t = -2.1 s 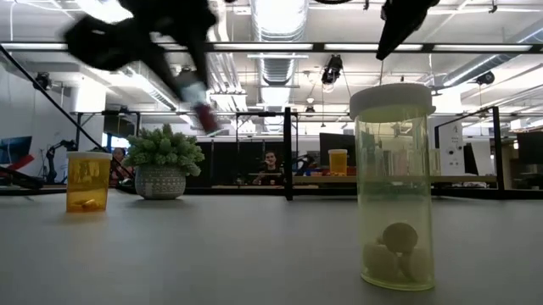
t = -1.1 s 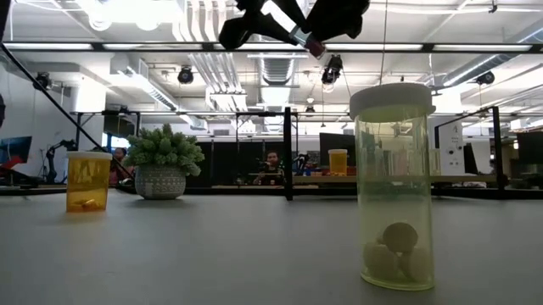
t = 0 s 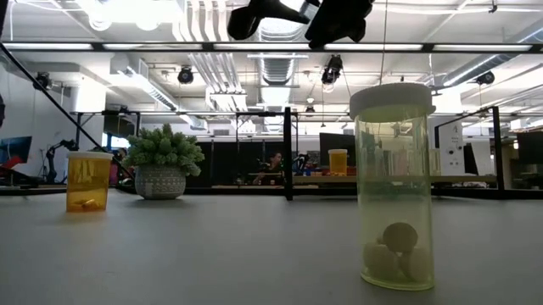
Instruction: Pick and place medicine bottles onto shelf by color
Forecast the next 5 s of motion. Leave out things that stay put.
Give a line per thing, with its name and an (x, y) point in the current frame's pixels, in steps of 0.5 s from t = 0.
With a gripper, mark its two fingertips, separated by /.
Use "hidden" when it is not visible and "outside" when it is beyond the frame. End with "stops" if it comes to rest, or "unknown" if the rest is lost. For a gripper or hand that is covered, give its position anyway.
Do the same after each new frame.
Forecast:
blue bottle with red pills: (319, 19) (319, 15) (329, 15) (340, 15) (346, 10) (341, 2) hidden hidden hidden hidden hidden
robot's left gripper: (307, 20)/(315, 7) (306, 20)/(315, 4) (303, 26)/outside (303, 22)/outside (305, 22)/outside outside outside outside outside outside outside
robot's right gripper: (308, 40)/(311, 48) (308, 41)/(310, 47) (312, 45)/(313, 48) (326, 48)/(327, 52) (336, 35)/(339, 39) (329, 28)/(331, 32) outside outside outside outside (343, 3)/(345, 16)

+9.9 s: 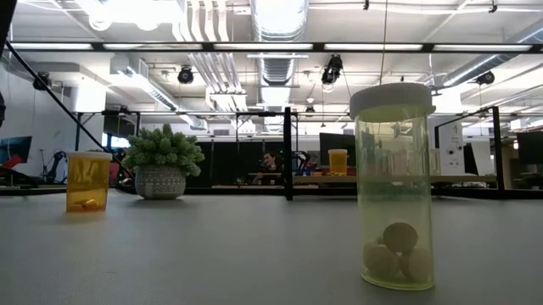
blue bottle with red pills: hidden hidden hidden (384, 1) hidden (387, 152) (386, 158) stops
robot's left gripper: outside outside outside outside outside outside (296, 11)/outside stops
robot's right gripper: outside outside outside outside (385, 93)/(386, 95) (384, 146)/(389, 147) (378, 152)/(382, 153) (384, 156)/(388, 156) (385, 158)/(388, 158) (383, 156)/(387, 156) (382, 121)/(387, 122)

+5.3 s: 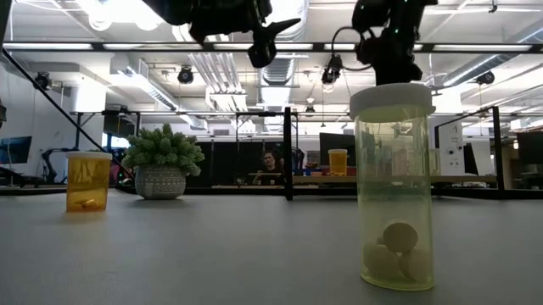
yellow-green bottle with white pills: (395, 186) (395, 186) (395, 186) (395, 186) (395, 186) (395, 186) (395, 186) (397, 185) (402, 183) (390, 153) (386, 131)
robot's left gripper: (296, 18)/outside (296, 6)/outside outside outside outside outside outside outside outside outside outside
robot's right gripper: (379, 100)/(386, 104) (391, 62)/(398, 74) (430, 15)/(421, 40) outside outside (420, 19)/(337, 58) (396, 81)/(319, 104) (417, 158)/(354, 164) (416, 156)/(371, 161) (396, 101)/(372, 111) (385, 130)/(387, 134)

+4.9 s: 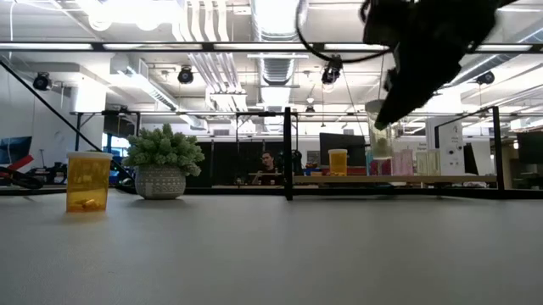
yellow-green bottle with white pills: (380, 130) (412, 136) (440, 139) (449, 147) (456, 156) (452, 159) stops
robot's right gripper: (381, 124)/(379, 128) (416, 134)/(426, 135) (435, 137)/(447, 136) (458, 146)/(471, 145) (455, 156)/(467, 155) (444, 158)/(455, 158) (444, 160)/(456, 159) (444, 161)/(455, 160) (442, 164)/(459, 162) (435, 159)/(459, 157) (436, 149)/(461, 146)

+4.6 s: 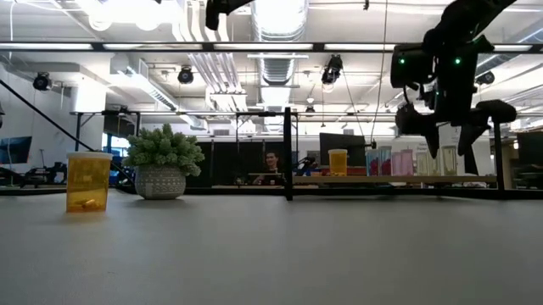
robot's right gripper: (435, 157)/(459, 154) (433, 147)/(458, 144) (446, 121)/(475, 123) outside outside outside outside outside outside (451, 61)/(457, 72) outside

